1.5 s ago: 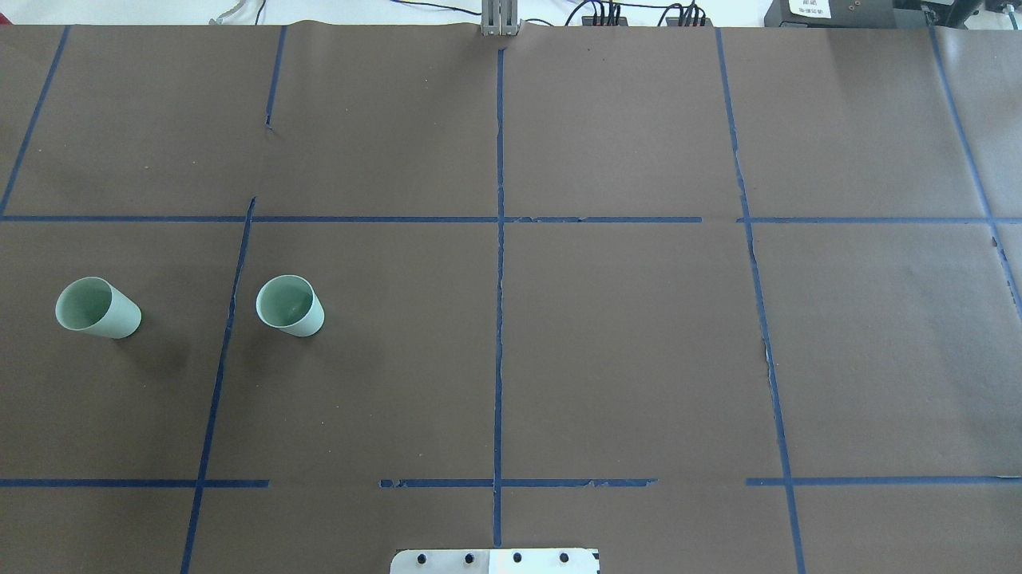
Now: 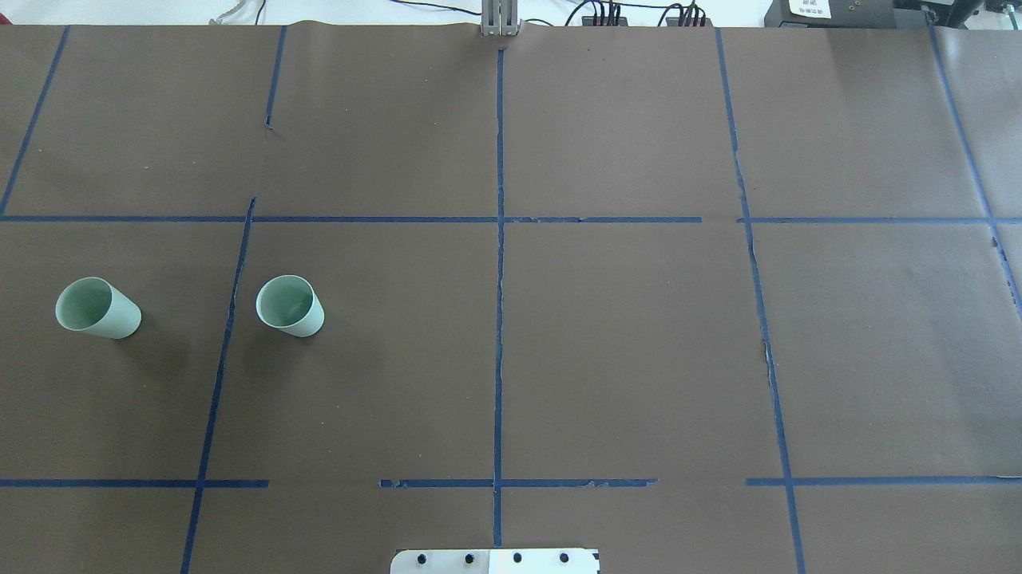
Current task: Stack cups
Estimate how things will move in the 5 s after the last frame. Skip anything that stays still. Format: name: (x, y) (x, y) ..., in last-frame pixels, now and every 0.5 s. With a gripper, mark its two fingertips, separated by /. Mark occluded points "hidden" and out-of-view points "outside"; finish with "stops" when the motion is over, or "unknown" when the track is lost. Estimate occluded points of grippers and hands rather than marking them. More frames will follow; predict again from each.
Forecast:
pale green cup: (97, 308) (97, 308) (97, 308) (97, 308) (122, 286) (158, 256) (224, 266) (263, 275) (276, 283) (283, 297) (286, 301)
black robot gripper: outside (35, 274)/(3, 292) (70, 295)/(39, 312) (79, 310)/(61, 320) (105, 293)/(91, 301) (138, 263)/(125, 270) (204, 276)/(192, 283) (241, 285)/(231, 293) (252, 288)/(238, 298) (258, 292)/(236, 305) (239, 280)/(203, 295)

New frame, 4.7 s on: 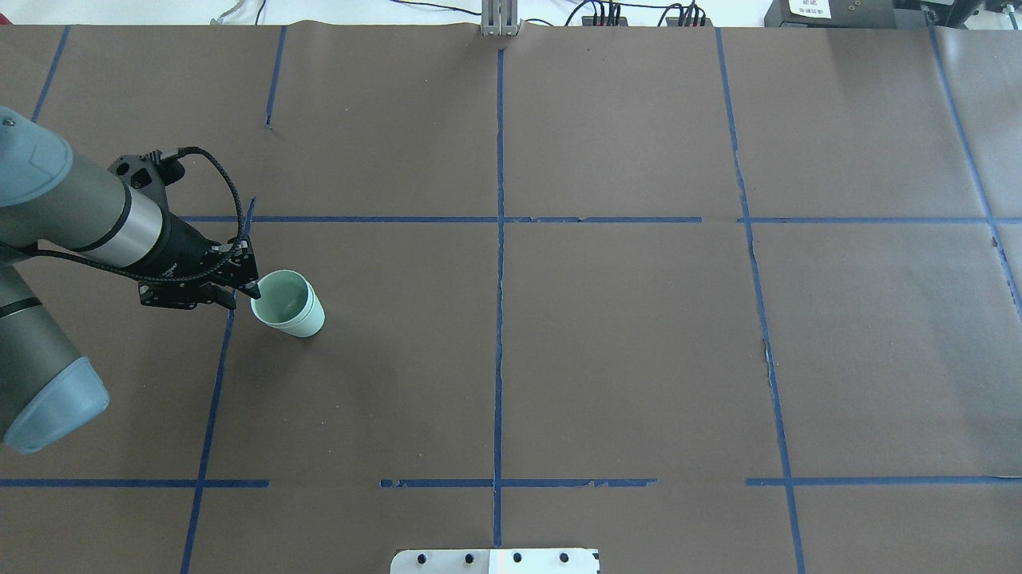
black robot gripper: (260, 293)/(235, 308) (227, 273)/(185, 289) outside outside outside outside outside outside outside outside outside

